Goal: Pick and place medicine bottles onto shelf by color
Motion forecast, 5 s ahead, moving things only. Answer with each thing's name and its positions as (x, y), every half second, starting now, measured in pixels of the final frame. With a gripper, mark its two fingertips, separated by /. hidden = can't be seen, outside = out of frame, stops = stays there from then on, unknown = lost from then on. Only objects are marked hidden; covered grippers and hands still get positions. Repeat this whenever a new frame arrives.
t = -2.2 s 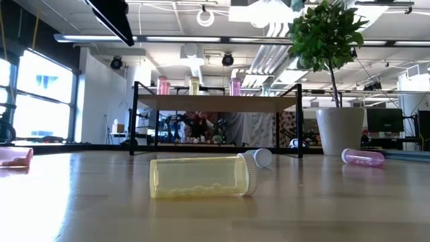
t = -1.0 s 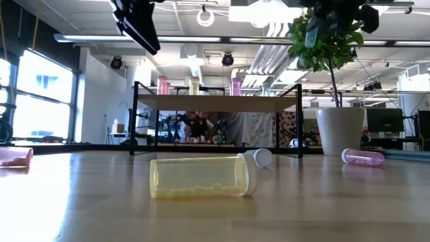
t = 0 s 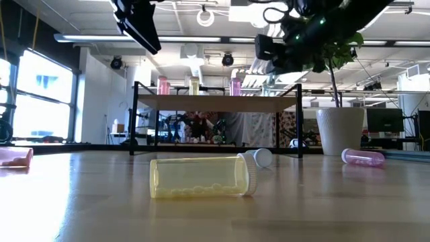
teal pill bottle: (271, 79) (269, 86) stops
robot's left gripper: (156, 54)/(160, 51) (157, 53)/(160, 51) (157, 54)/(160, 52) (157, 54)/(160, 52) (157, 54)/(160, 51) (157, 54)/(160, 51) (157, 54)/(160, 51) (157, 54)/(160, 51) (157, 54)/(160, 51) (156, 54)/(158, 49) (152, 50)/(150, 38)
robot's right gripper: (266, 72)/(270, 73) (266, 84)/(271, 85) (266, 87)/(271, 88) (264, 87)/(273, 88) (263, 86)/(272, 88) (264, 85)/(272, 87) (262, 78)/(271, 79) (262, 78)/(271, 78) (264, 69)/(273, 71) (262, 41)/(270, 46) (261, 4)/(265, 16)

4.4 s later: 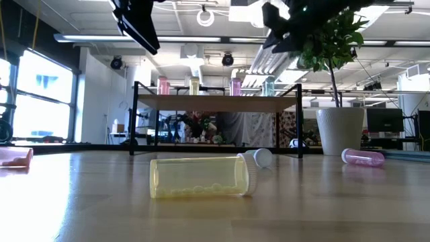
red pill bottle: (9, 157) (9, 157) (9, 157) (9, 157) (9, 157) (9, 157) (8, 157) (7, 156) (15, 145) (141, 36) (206, 2)
robot's left gripper: (156, 54)/(158, 50) (153, 51)/(152, 41) (138, 47)/(136, 32) (96, 47)/(93, 34) (69, 49)/(68, 35) (21, 126)/(19, 121) (16, 149)/(12, 147) (2, 169)/outside outside/(1, 162) (149, 51)/(161, 37) outside
robot's right gripper: (262, 48)/(270, 52) (260, 12)/(265, 23) outside/(277, 4) (297, 18)/(302, 27) (304, 16)/(307, 26) (300, 22)/(303, 30) (296, 29)/(300, 36) (295, 29)/(300, 36) (293, 27)/(297, 34) outside outside

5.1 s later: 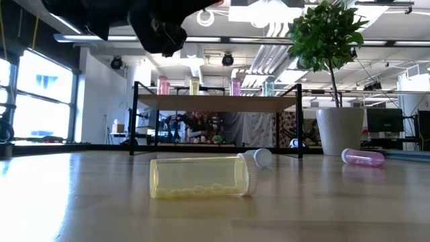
robot's left gripper: outside (225, 9)/(226, 2) (225, 9)/(226, 3) (225, 9)/(226, 3) (225, 9)/(226, 3) (225, 10)/(226, 1) (225, 22)/(227, 1) (225, 37)/(226, 13) (222, 44)/(221, 22) (201, 32)/(201, 14) (164, 27)/(165, 15)

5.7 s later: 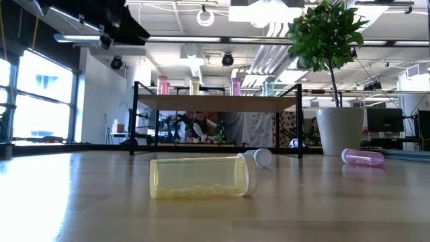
red pill bottle: hidden hidden (157, 62) (155, 79) (157, 84) (159, 85) stops
robot's left gripper: (147, 43)/(151, 37) (142, 48)/(147, 42) (142, 48)/(147, 42) (142, 49)/(146, 44) (141, 49)/(146, 44) (141, 49)/(146, 44) (141, 49)/(146, 44) (141, 50)/(146, 45) stops
robot's right gripper: outside (161, 19)/(166, 23) (154, 52)/(159, 56) (153, 68)/(158, 70) (155, 74)/(160, 76) (155, 75)/(160, 78) (155, 75)/(162, 78) (155, 75)/(162, 78) (155, 72)/(164, 76) (155, 64)/(163, 68) (164, 46)/(173, 53)

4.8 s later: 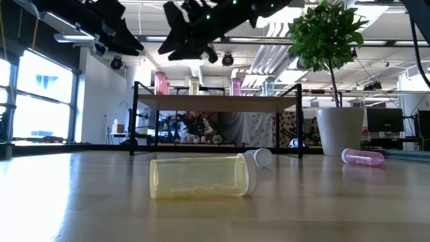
robot's left gripper: (140, 54)/(144, 49) (144, 51)/(147, 45) (147, 46)/(148, 38) (148, 41)/(147, 32) (149, 49)/(150, 42) (149, 51)/(151, 44) (148, 52)/(152, 43) (150, 58)/(155, 47) stops
robot's right gripper: (160, 53)/(168, 58) (179, 38)/(189, 46) (223, 60)/(233, 66) (279, 77)/(286, 77) (324, 76)/(326, 72) (357, 86)/(364, 87) (354, 105)/(366, 110) (337, 117)/(349, 122) (341, 141)/(355, 144) (342, 160)/(357, 160) (346, 161)/(355, 161)

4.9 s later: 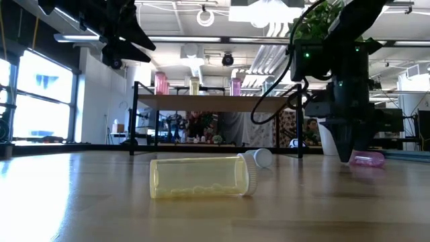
purple pill bottle: (363, 158) (368, 157) (322, 96) (291, 54) (267, 33) (253, 58) (242, 73) (237, 80) (236, 84) stops
robot's left gripper: (151, 60)/(156, 50) (151, 60)/(156, 50) (151, 60)/(156, 50) (151, 60)/(156, 50) (157, 52)/(160, 43) (158, 49)/(162, 40) (158, 49)/(161, 42) stops
robot's right gripper: (345, 161)/(355, 161) (347, 160)/(355, 160) (304, 96)/(311, 104) (263, 25)/(266, 36) (261, 20)/(267, 27) (247, 45)/(254, 48) (235, 64)/(243, 66) (231, 71)/(237, 72) (229, 77)/(235, 77) stops

